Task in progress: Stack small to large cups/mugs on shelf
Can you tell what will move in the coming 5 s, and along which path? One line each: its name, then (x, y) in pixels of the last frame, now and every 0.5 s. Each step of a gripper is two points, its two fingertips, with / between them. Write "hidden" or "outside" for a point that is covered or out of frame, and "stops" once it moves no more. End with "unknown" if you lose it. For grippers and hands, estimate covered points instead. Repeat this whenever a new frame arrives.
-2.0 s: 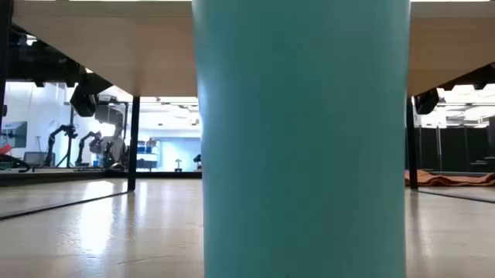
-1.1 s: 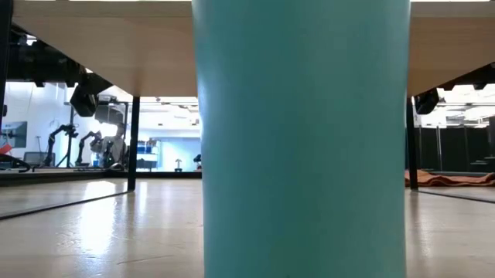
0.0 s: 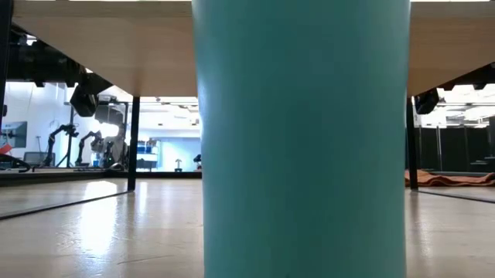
left gripper: (135, 79)/(130, 77) (135, 79)/(130, 77) (130, 48)/(125, 45) (128, 47)/(123, 44) (126, 45)/(121, 42) (131, 50)/(127, 47) (135, 59)/(130, 56) (135, 76)/(130, 74) (135, 87)/(130, 86) stops
right gripper: (382, 83)/(387, 82) (385, 68)/(390, 66) outside outside outside outside outside outside outside outside outside

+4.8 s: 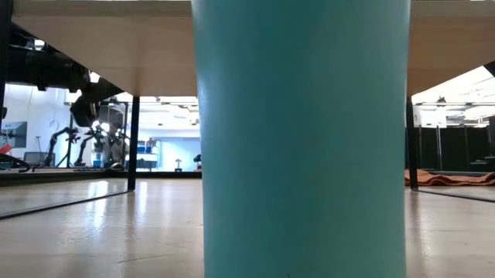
left gripper: (135, 88)/(130, 86) (135, 88)/(130, 87) (135, 89)/(130, 87) (137, 94)/(133, 93) (138, 99)/(135, 97) stops

